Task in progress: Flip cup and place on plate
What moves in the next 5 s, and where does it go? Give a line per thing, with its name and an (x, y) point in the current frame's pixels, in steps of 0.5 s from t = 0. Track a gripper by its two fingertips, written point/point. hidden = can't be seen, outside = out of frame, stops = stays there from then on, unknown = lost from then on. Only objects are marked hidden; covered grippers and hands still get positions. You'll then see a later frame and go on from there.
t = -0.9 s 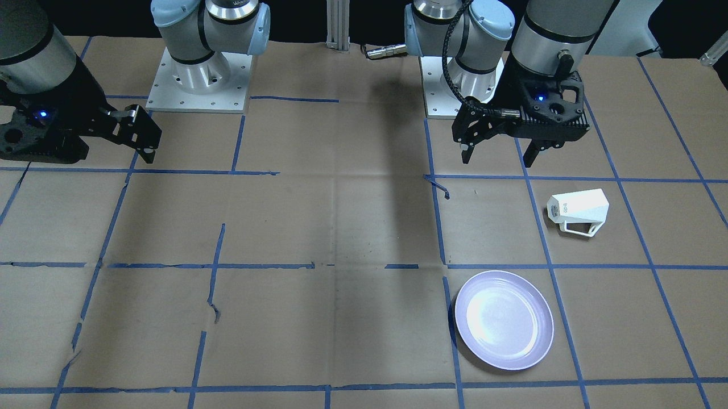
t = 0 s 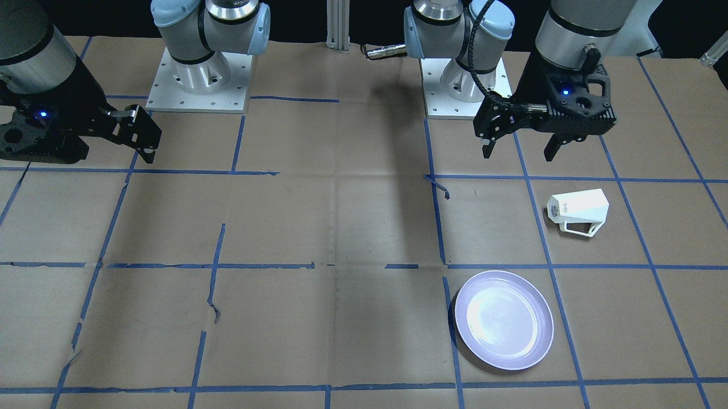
robot's left gripper: (544, 159)/(488, 156) (617, 142)/(561, 135) (696, 127)/(641, 118) (715, 134)/(673, 128) (687, 166)/(658, 157) (656, 193)/(640, 178) (625, 204)/(618, 183) (602, 205)/(602, 181) (594, 208)/(596, 186) (596, 197)/(596, 196) (607, 191)/(607, 190)

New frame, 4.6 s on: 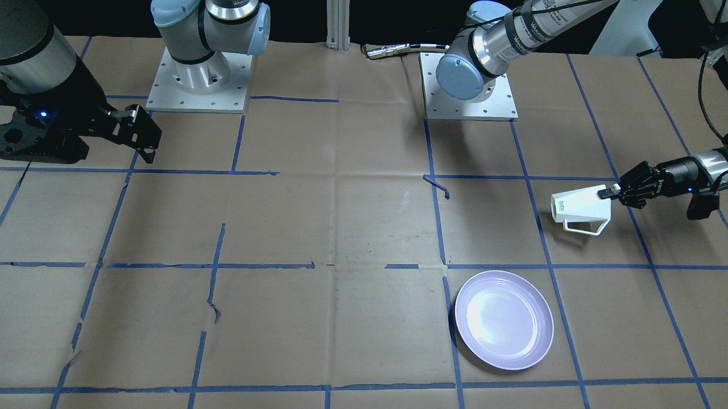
white faceted cup with handle: (581, 208) (578, 219) (576, 231) (559, 262) (536, 291) (520, 302) (511, 308) (512, 305) stops
robot's left gripper: (598, 197)/(598, 196) (607, 191)/(607, 190) (593, 205)/(593, 204) (556, 246)/(554, 245) (515, 285)/(513, 284) (503, 294)/(502, 293) (496, 292)/(495, 291) (511, 295)/(487, 281) (530, 262)/(482, 246) (512, 207)/(460, 200) (504, 160)/(450, 156)

